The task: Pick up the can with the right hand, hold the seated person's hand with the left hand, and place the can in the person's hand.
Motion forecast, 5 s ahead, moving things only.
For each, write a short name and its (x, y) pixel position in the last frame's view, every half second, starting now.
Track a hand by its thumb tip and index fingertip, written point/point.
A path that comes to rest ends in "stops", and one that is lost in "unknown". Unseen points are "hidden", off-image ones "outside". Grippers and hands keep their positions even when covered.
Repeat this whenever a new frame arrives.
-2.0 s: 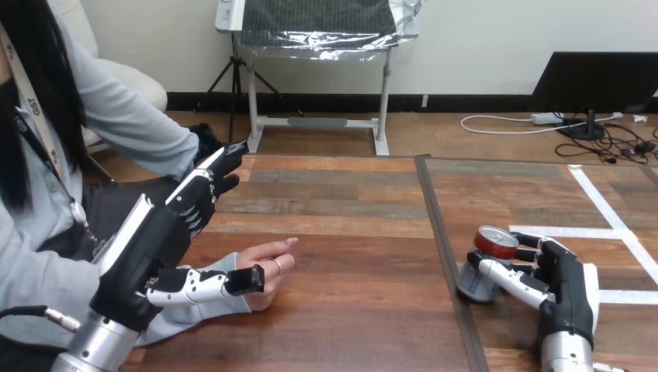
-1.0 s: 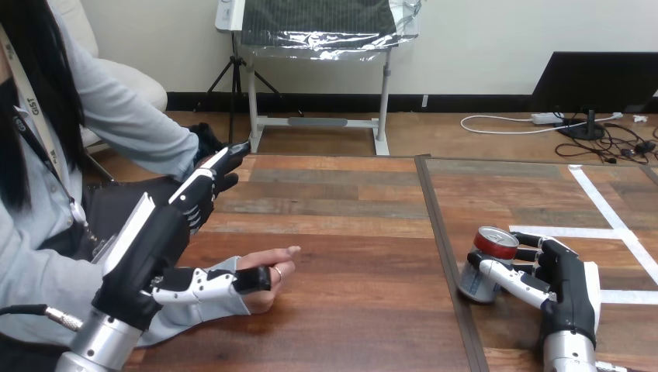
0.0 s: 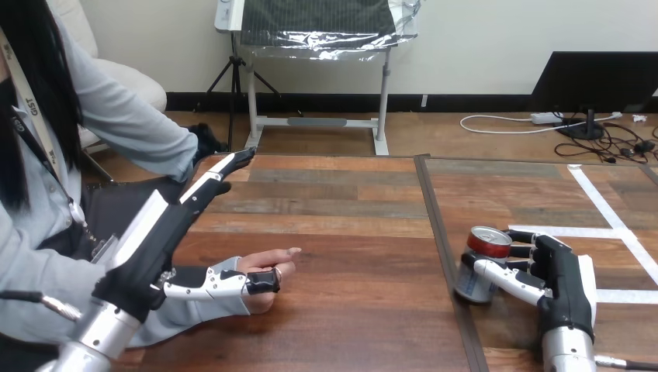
red and silver can: (482, 265) (483, 259) (484, 245) (480, 229) (476, 224) (472, 221) (469, 217) (468, 210) (469, 206) (469, 200) (469, 196)
left robot hand: (278, 281)/(254, 151) (268, 279)/(247, 154) (268, 275)/(254, 152) (269, 269)/(263, 152) (268, 274)/(267, 163) (266, 282)/(270, 177) (265, 289)/(273, 191) (258, 296)/(269, 202) (244, 302)/(257, 215) (231, 319)/(249, 234) (223, 329)/(243, 247)
right robot hand: (463, 258)/(504, 233) (464, 251)/(503, 226) (464, 240)/(502, 213) (460, 227)/(497, 196) (456, 222)/(492, 189) (452, 218)/(488, 185) (448, 215)/(484, 181) (448, 209)/(484, 173) (447, 206)/(484, 168) (448, 201)/(484, 162) (448, 197)/(483, 156)
person's hand with ring: (301, 250)/(294, 268) (301, 250)/(295, 267) (301, 250)/(294, 267) (301, 250)/(294, 267) (304, 252)/(296, 269) (308, 255)/(298, 271) (312, 257)/(301, 273) (317, 262)/(304, 277) (321, 266)/(306, 280) stops

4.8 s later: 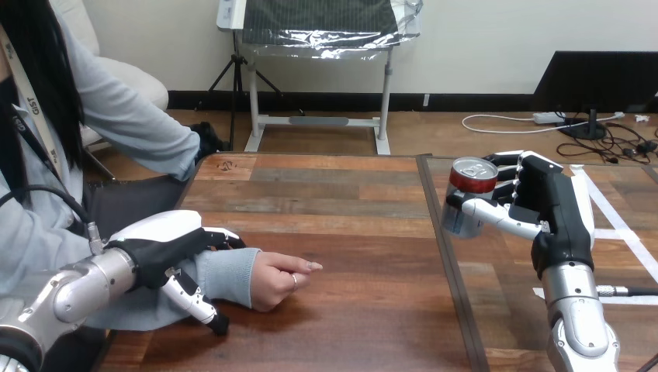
red and silver can: (469, 197) (469, 193) (467, 193) (465, 194) (464, 194) (461, 199) (455, 211) (448, 224) (437, 232) (423, 237) (409, 236)
left robot hand: (224, 329)/(245, 246) (222, 329)/(241, 249) (222, 326)/(237, 249) (219, 322)/(236, 248) (222, 319)/(236, 248) (225, 318)/(236, 250) (227, 320)/(236, 253) (229, 323)/(236, 257) (232, 322)/(240, 256) (238, 319)/(246, 253) (249, 309)/(256, 243)
right robot hand: (448, 198)/(483, 158) (447, 195)/(483, 153) (445, 196)/(480, 154) (443, 196)/(478, 154) (442, 197)/(477, 155) (441, 201)/(475, 159) (436, 212)/(469, 172) (430, 224)/(461, 186) (419, 233)/(448, 194) (405, 238)/(432, 198) (391, 237)/(416, 197)
person's hand with ring: (322, 267)/(308, 281) (324, 269)/(309, 282) (327, 272)/(311, 284) (328, 272)/(312, 284) (328, 272)/(313, 285) (327, 271)/(314, 284) (324, 262)/(324, 287) (321, 253)/(336, 292) (323, 245)/(347, 295) (327, 240)/(357, 297) (332, 227)/(372, 286)

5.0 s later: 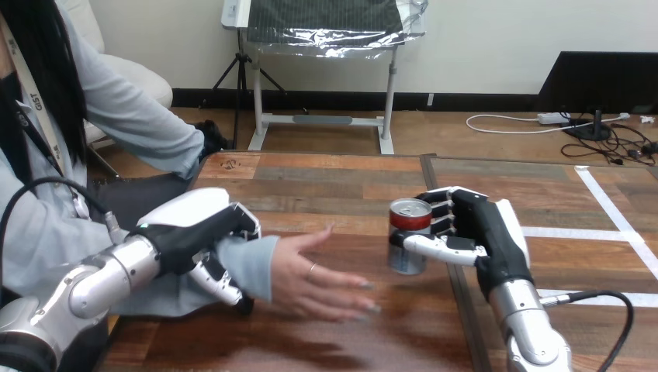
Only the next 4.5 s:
red and silver can: (409, 236) (390, 232) (372, 230) (358, 229) (347, 228) (350, 221) (350, 215) (351, 212) (352, 209) (354, 207)
left robot hand: (249, 309)/(256, 243) (262, 295)/(268, 226) (269, 292)/(273, 223) (271, 291)/(275, 223) (272, 291)/(277, 223) (276, 288)/(279, 220) (277, 286)/(280, 218) (279, 282)/(282, 213) (282, 279)/(285, 209) (285, 276)/(287, 206)
right robot hand: (391, 237)/(416, 197) (371, 234)/(397, 191) (354, 233)/(379, 189) (340, 233)/(365, 189) (330, 233)/(354, 189) (331, 226)/(353, 182) (331, 221)/(354, 175) (328, 221)/(351, 168) (324, 220)/(349, 161) (322, 220)/(347, 156)
person's hand with ring: (332, 227)/(372, 286) (342, 199)/(390, 269) (343, 193)/(397, 266) (341, 197)/(389, 261) (337, 206)/(374, 256) (337, 203)/(374, 250) (337, 199)/(374, 245) (338, 194)/(375, 241) (339, 189)/(375, 237) (339, 185)/(375, 234)

